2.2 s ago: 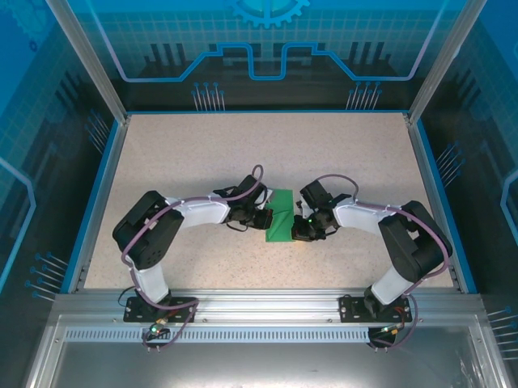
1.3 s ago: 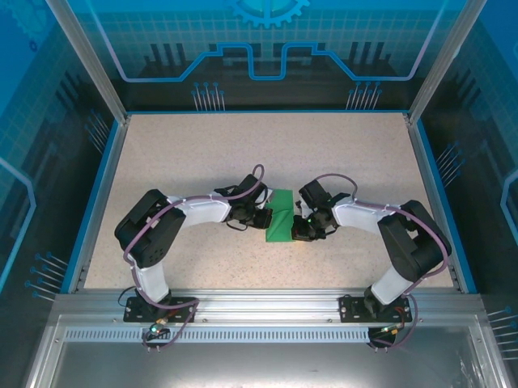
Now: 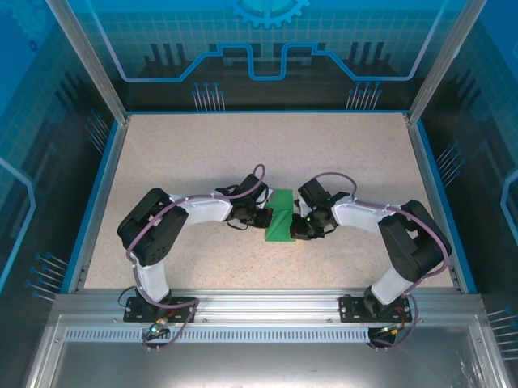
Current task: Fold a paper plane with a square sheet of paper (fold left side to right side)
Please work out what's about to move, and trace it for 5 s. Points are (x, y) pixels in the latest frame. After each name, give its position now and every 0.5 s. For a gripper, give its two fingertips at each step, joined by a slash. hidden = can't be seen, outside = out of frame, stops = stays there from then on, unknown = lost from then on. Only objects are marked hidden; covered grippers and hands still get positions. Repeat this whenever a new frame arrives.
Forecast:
robot's left gripper: (267, 222)/(267, 222) (269, 222)/(269, 222) (269, 221)/(269, 221) (270, 221)/(270, 221) (267, 221)/(271, 222) (270, 224)/(274, 225) (275, 232)/(279, 232) (273, 233)/(277, 233) (271, 238)/(274, 238) (263, 246)/(266, 247) (270, 237)/(275, 237)
robot's right gripper: (293, 237)/(293, 237) (281, 218)/(281, 218) (276, 215)/(276, 215) (279, 219)/(279, 219) (282, 221)/(282, 221) stops

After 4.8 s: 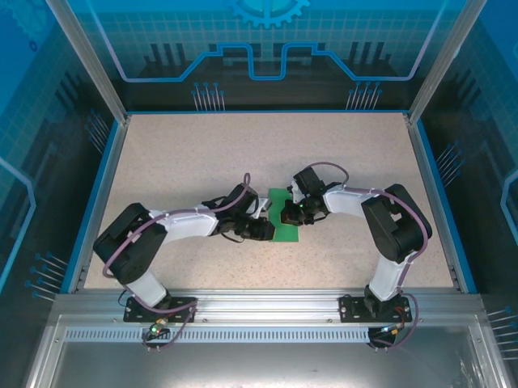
robot's left gripper: (269, 236)/(273, 236) (270, 237)/(274, 237) (270, 237)/(274, 238) (271, 237)/(275, 238) (272, 236)/(275, 237) (273, 235)/(277, 236) (273, 235)/(277, 235) (272, 235)/(276, 235) (283, 225)/(288, 225) (280, 231)/(284, 232) (268, 241)/(272, 241)
robot's right gripper: (283, 222)/(283, 222) (282, 220)/(282, 220) (279, 223)/(279, 223) (280, 229)/(280, 229) (289, 222)/(289, 222) (297, 215)/(297, 215) (304, 206)/(304, 206) (291, 219)/(291, 219) stops

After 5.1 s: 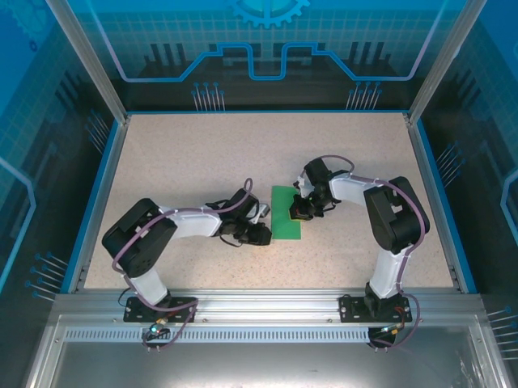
green paper sheet: (286, 213) (286, 212) (286, 212) (286, 212) (285, 211) (284, 185) (274, 170) (273, 169) (264, 187) (260, 206) (257, 224)
robot's left gripper: (265, 241)/(269, 242) (260, 221)/(270, 220) (271, 217)/(276, 217) (272, 216)/(273, 216) (268, 215)/(272, 215) (246, 196)/(260, 191) (263, 181)/(268, 178) (268, 180)/(268, 180) (263, 198)/(263, 198) (249, 214)/(249, 214) (259, 226)/(259, 226)
robot's right gripper: (292, 219)/(292, 219) (293, 206)/(309, 207) (294, 212)/(312, 215) (288, 214)/(303, 218) (285, 211)/(288, 212) (290, 189)/(291, 189) (280, 172)/(280, 172) (279, 172)/(281, 172) (308, 181)/(330, 179) (330, 185)/(358, 185) (331, 190)/(359, 189)

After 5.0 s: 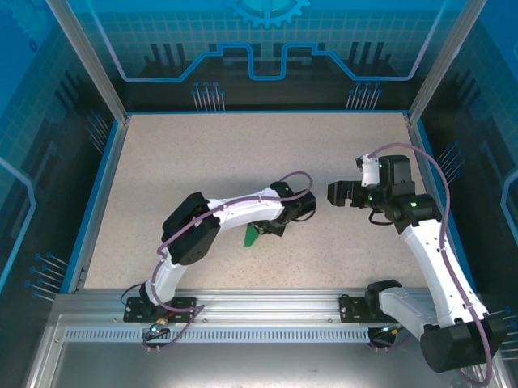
green paper sheet: (257, 224) (265, 223) (273, 223) (276, 222) (276, 223) (277, 223) (278, 224) stops
robot's left gripper: (259, 226)/(259, 226) (272, 231)/(279, 233) (279, 224)/(294, 227) (251, 223)/(266, 219) (255, 225)/(269, 220) (257, 229)/(270, 225) (260, 231)/(270, 227) (265, 231)/(265, 231) (267, 235)/(267, 235) stops
robot's right gripper: (331, 190)/(359, 189) (327, 195)/(353, 194) (318, 200)/(342, 201) (281, 212)/(297, 213) (273, 205)/(288, 205) (276, 206)/(289, 206) (276, 206)/(289, 205) (275, 206)/(289, 205) (285, 217)/(304, 209) (276, 257)/(291, 237) (269, 255)/(279, 238)

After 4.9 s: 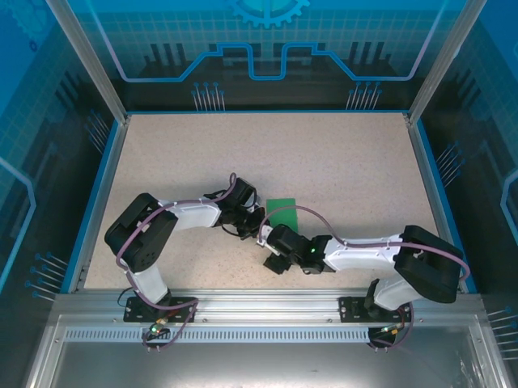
robot's left gripper: (270, 233)/(270, 233) (270, 233)/(270, 233) (258, 228)/(265, 224) (272, 207)/(274, 206) (278, 216)/(279, 216) (279, 216)/(279, 216) (279, 216)/(279, 216) (279, 216)/(279, 216) (279, 216)/(279, 216) (278, 217)/(280, 216) (268, 201)/(272, 200)
robot's right gripper: (269, 258)/(281, 238) (273, 247)/(274, 245) (275, 243)/(275, 243) (273, 248)/(273, 248) (276, 247)/(276, 247) (287, 236)/(287, 236) stops

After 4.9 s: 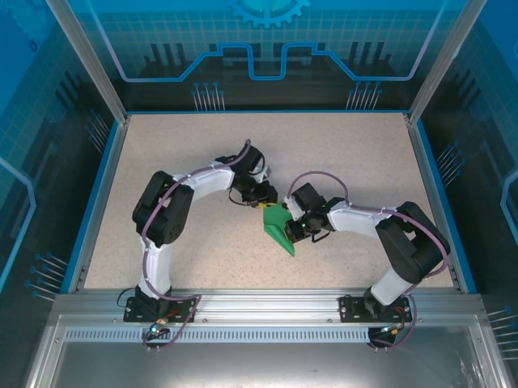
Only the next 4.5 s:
robot's left gripper: (269, 206)/(275, 204) (272, 222)/(274, 221) (281, 229)/(282, 228) (275, 235)/(276, 235) stops
robot's right gripper: (289, 235)/(289, 235) (288, 234)/(288, 234) (288, 234)/(288, 234) (288, 234)/(288, 234) (288, 231)/(295, 229) (280, 242)/(285, 242) (282, 249)/(286, 248) (284, 251)/(288, 251) (295, 259)/(297, 259) (286, 247)/(286, 247)

